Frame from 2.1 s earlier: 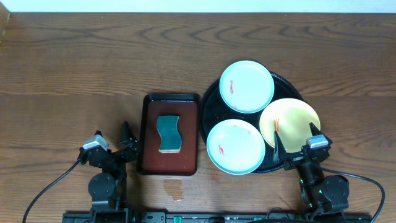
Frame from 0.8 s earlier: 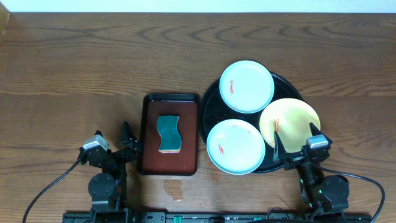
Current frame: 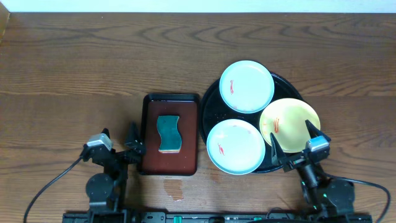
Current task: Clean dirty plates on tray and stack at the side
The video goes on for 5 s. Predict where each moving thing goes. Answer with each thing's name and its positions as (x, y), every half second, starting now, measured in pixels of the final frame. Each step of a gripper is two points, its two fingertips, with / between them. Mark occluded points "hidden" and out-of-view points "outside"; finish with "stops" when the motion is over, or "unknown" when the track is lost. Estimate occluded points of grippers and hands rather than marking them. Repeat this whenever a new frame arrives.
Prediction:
green and yellow sponge: (169, 134) (169, 134) (169, 134) (169, 134) (169, 134) (169, 134) (169, 134) (169, 132) (169, 130) (167, 129) (166, 125)
robot's left gripper: (106, 128)/(132, 122) (99, 115)/(129, 107) (128, 122)/(151, 114) (149, 131)/(175, 131) (157, 133)/(173, 132) (168, 133)/(169, 133) (158, 129)/(175, 127) (168, 135)/(170, 134) (167, 126)/(169, 126) (164, 133)/(165, 133) (162, 119)/(164, 118)
robot's right gripper: (273, 133)/(306, 121) (279, 113)/(315, 99) (263, 92)/(290, 86) (249, 119)/(268, 117) (246, 123)/(266, 119) (246, 122)/(266, 119) (246, 122)/(267, 119) (246, 121)/(267, 118) (246, 121)/(267, 118) (254, 146)/(272, 147) (258, 158)/(268, 159)

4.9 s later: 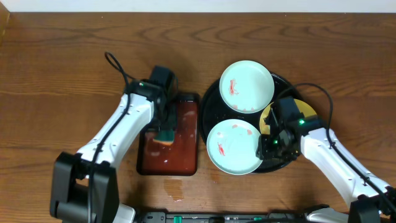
green and yellow sponge: (166, 128) (165, 120) (183, 120) (214, 134) (229, 140) (222, 131) (240, 129) (238, 134) (220, 129) (230, 129) (219, 130)
pale mint plate: (236, 147) (231, 144) (239, 135) (239, 135) (238, 136) (236, 134) (238, 135) (238, 136) (236, 135) (238, 136) (240, 136)
pale mint plate: (247, 87) (247, 87) (249, 82) (249, 82) (250, 82) (254, 82) (255, 82) (254, 82) (254, 82) (252, 82) (249, 83)
yellow plate: (290, 125) (290, 125) (294, 118) (294, 118) (294, 119) (295, 123) (295, 122) (295, 121) stops
robot's left gripper: (162, 124)/(164, 124) (163, 117)/(165, 116) (184, 117)/(186, 117) (227, 125)/(228, 125) (224, 140)/(226, 140) (216, 125)/(218, 125) (244, 130)/(246, 130) (234, 133)/(236, 133) (210, 125)/(212, 125) (233, 126)/(234, 126) (221, 143)/(223, 143)
robot's right gripper: (257, 154)/(269, 155) (258, 144)/(258, 144) (266, 134)/(266, 134) (266, 135)/(266, 135) (265, 138)/(265, 138) (263, 139)/(263, 139) (265, 138)/(265, 138) stops

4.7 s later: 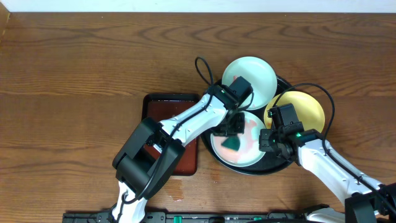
green and yellow sponge: (233, 135) (207, 126) (181, 117) (169, 118) (165, 124) (165, 126) stops
pale mint plate: (239, 139) (240, 134) (242, 129) (245, 123) (247, 117) (243, 116) (241, 115) (243, 114) (244, 112) (244, 110) (241, 112)
robot's left gripper: (232, 135)/(233, 135) (213, 138)/(214, 138) (180, 114)/(182, 113) (155, 120)/(157, 120) (153, 121)/(168, 117) (141, 113)/(163, 107) (134, 113)/(161, 105) stops
robot's right gripper: (266, 139)/(266, 139) (266, 140)/(266, 140) (268, 134)/(268, 134) (279, 107)/(279, 107) (278, 106)/(278, 106) (266, 107)/(266, 107) (260, 108)/(260, 108) (262, 106)/(262, 106) (259, 105)/(259, 105) (261, 104)/(261, 104) (260, 101)/(260, 101)

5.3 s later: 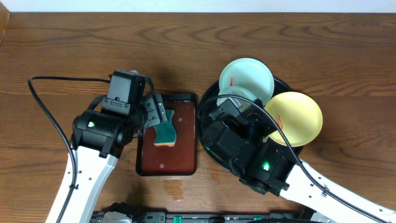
pale mint plate: (243, 110) (244, 120) (310, 109) (370, 102) (355, 119) stops
yellow plate: (292, 119) (292, 119) (292, 119) (292, 119) (292, 119) (292, 119) (293, 117) (294, 115) (273, 118) (251, 136) (250, 139)
robot's right gripper: (259, 100)/(259, 100) (262, 106)/(262, 106) (353, 96)/(353, 96) outside (380, 123)/(388, 136) (321, 100)/(335, 106) (322, 114)/(330, 115) (325, 119)/(325, 119) (295, 118)/(295, 118) (278, 136)/(280, 137) (273, 134)/(281, 134)

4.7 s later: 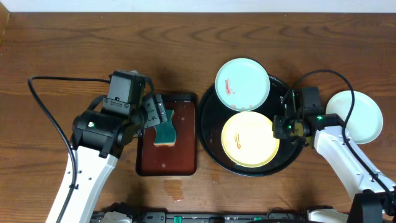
green and yellow sponge: (165, 128) (165, 128) (165, 128) (166, 129) (167, 129) (167, 129) (167, 130) (166, 130) (166, 131) (174, 118) (217, 123)
rectangular tray of reddish water: (167, 134) (167, 134) (167, 134) (167, 135) (167, 136) (167, 136) (167, 136) (167, 136) (166, 138) (165, 142) (166, 142)
robot's left gripper: (133, 113)/(161, 105) (133, 113)/(161, 105) (152, 131)/(168, 127) (166, 132)/(168, 132) (154, 126)/(170, 124) (161, 119)/(164, 118) (152, 122)/(170, 119) (160, 132)/(170, 131) (163, 136)/(165, 136) (168, 117)/(170, 117) (218, 124)/(220, 124)
robot's right gripper: (274, 127)/(281, 128) (276, 137)/(276, 137) stops

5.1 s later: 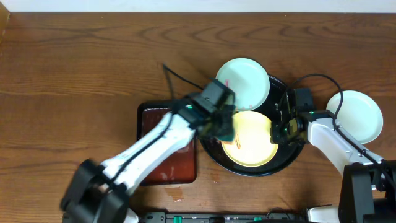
green and yellow sponge: (226, 126) (245, 139) (231, 130) (244, 133) (250, 142) (233, 129) (224, 124) (184, 116) (168, 128) (163, 139) (163, 139)
pale mint plate: (243, 85) (243, 85) (247, 82) (246, 82) (246, 81) (252, 81) stops
yellow plate: (250, 139) (249, 138) (245, 136) (247, 136) (247, 136) (243, 134) (240, 132) (248, 131) (249, 122) (249, 114) (251, 110)
robot's left gripper: (227, 126)/(229, 126) (243, 143)/(244, 143) (219, 130)/(220, 131) (244, 135)/(245, 135) (251, 149)/(253, 149) (219, 130)/(220, 130) (208, 123)/(209, 124) (173, 112)/(175, 112) (152, 128)/(162, 126) (142, 123)/(164, 114) (140, 123)/(165, 113)
robot's right gripper: (276, 136)/(276, 136) (275, 136)/(275, 136) (271, 137)/(271, 137) (274, 135)/(274, 135) (274, 135)/(274, 135) (271, 137)/(271, 137) (266, 136)/(266, 136) (275, 132)/(275, 132) (280, 102)/(280, 102) (269, 104)/(269, 104) (270, 101)/(270, 101)

